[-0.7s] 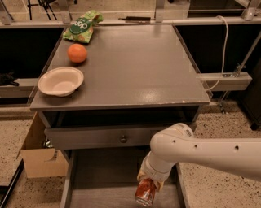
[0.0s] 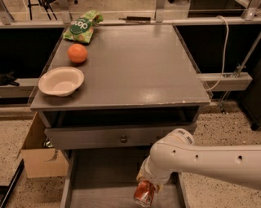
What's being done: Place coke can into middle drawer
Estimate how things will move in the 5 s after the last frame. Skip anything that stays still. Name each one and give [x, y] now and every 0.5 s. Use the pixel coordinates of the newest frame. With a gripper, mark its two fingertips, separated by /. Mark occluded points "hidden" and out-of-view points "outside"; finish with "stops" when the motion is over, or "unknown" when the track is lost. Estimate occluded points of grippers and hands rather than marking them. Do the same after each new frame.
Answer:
red coke can: [146, 190] [142, 190] [140, 190] [140, 190] [139, 192] [139, 193] [139, 192] [140, 188] [136, 187] [133, 187] [133, 188]
robot gripper: [138, 181]/[157, 192] [135, 181]/[153, 193] [134, 182]/[150, 195] [133, 182]/[149, 196] [133, 183]/[149, 195] [132, 183]/[149, 195] [132, 182]/[149, 194] [133, 179]/[149, 190] [129, 178]/[146, 188] [126, 178]/[142, 189] [126, 179]/[142, 190]

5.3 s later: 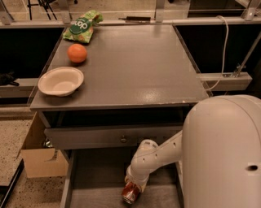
robot gripper: [126, 181]/[142, 191] [126, 181]/[142, 191] [126, 181]/[142, 191] [122, 178]/[143, 192] [115, 174]/[151, 196] [115, 175]/[152, 197] [122, 173]/[160, 195] [128, 170]/[169, 193] [131, 170]/[173, 194] [137, 169]/[180, 196] [141, 168]/[184, 196]

